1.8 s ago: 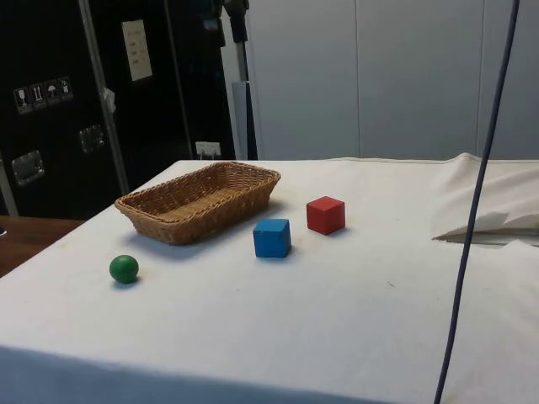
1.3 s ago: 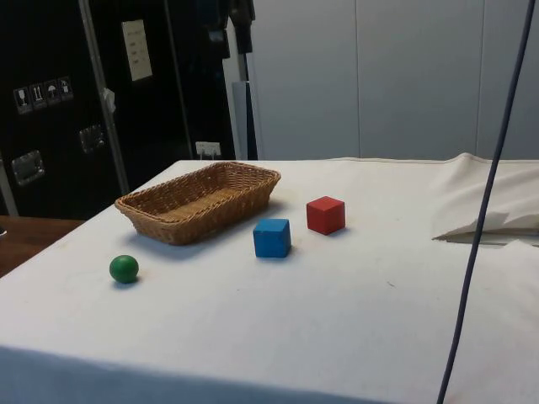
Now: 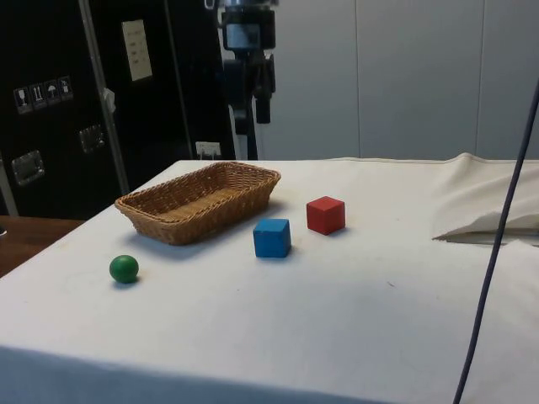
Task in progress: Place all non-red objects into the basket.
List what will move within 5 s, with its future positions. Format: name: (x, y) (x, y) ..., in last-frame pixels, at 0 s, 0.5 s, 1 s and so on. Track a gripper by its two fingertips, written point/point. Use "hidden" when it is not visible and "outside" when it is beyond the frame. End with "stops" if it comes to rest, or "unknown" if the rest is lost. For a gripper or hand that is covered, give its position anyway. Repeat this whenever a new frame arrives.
blue cube: (272, 238) (272, 238) (272, 238) (272, 238) (272, 238) (272, 238) (272, 238) (272, 238) (272, 237) (271, 234) (266, 221)
black two-finger gripper: (242, 133)/(264, 122) (248, 160)/(267, 145) (252, 184)/(270, 166) (257, 202)/(273, 182) (261, 213)/(276, 195) (263, 221)/(278, 203) (264, 230)/(278, 212) (265, 239)/(278, 220) (266, 244)/(277, 226) (266, 245)/(275, 229) (261, 231)/(271, 216)

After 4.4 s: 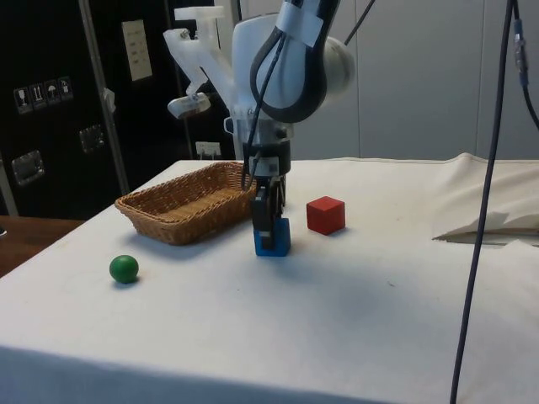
blue cube: (272, 237) (267, 224) (262, 211) (257, 196) (251, 179) (253, 165) (251, 158) (241, 157) (235, 157) (228, 163) (225, 171)
black two-finger gripper: (267, 247)/(276, 231) (262, 234)/(272, 219) (257, 220)/(267, 206) (251, 205)/(262, 191) (245, 188)/(257, 174) (246, 173)/(259, 160) (244, 166)/(258, 154) (233, 165)/(248, 153) (226, 165)/(243, 153) (219, 170)/(236, 159) (216, 178)/(233, 168)

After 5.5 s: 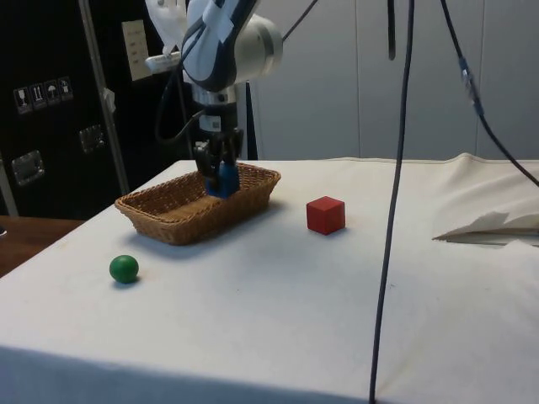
black two-finger gripper: (213, 187)/(230, 177) (206, 179)/(227, 168) (199, 171)/(224, 159) (191, 164)/(219, 152) (177, 162)/(206, 149) (164, 162)/(194, 147) (152, 162)/(183, 147) (138, 164)/(170, 149) (121, 177)/(155, 160) (108, 195)/(142, 175) (100, 218)/(132, 196)

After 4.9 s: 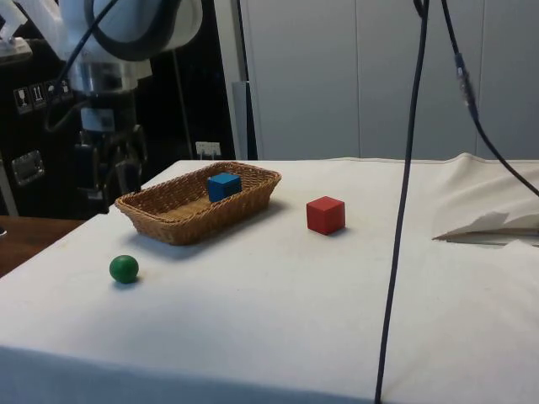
green ball: (124, 269) (124, 269) (124, 269) (124, 269) (124, 269) (124, 269) (124, 269) (125, 264) (130, 240) (136, 216) (143, 199)
black two-finger gripper: (100, 213)/(133, 191) (97, 238)/(129, 215) (96, 257)/(126, 231) (99, 270)/(127, 242) (104, 276)/(129, 248) (109, 278)/(131, 252) (113, 279)/(130, 259) (117, 275)/(130, 259) (123, 251)/(135, 236) (128, 227)/(141, 213) (136, 210)/(148, 196)

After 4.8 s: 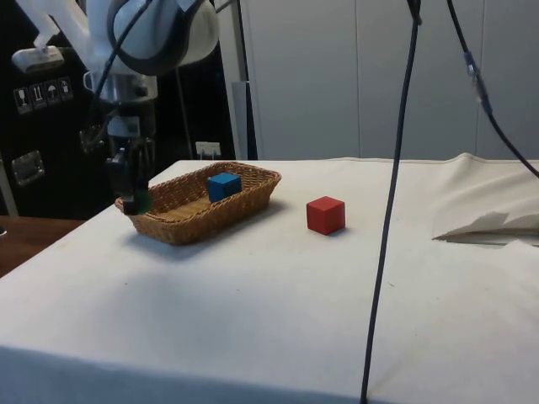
green ball: (139, 201) (150, 195) (162, 188) (170, 187) (176, 193) (181, 199) (188, 209) (191, 215) stops
black two-finger gripper: (131, 213)/(144, 199) (143, 206)/(155, 192) (155, 199)/(166, 185) (165, 197)/(175, 183) (170, 202)/(180, 189) (175, 207)/(185, 195) (175, 209)/(188, 193) (172, 201)/(189, 183) (171, 188)/(190, 172) (173, 173)/(193, 158) (184, 159)/(205, 146)

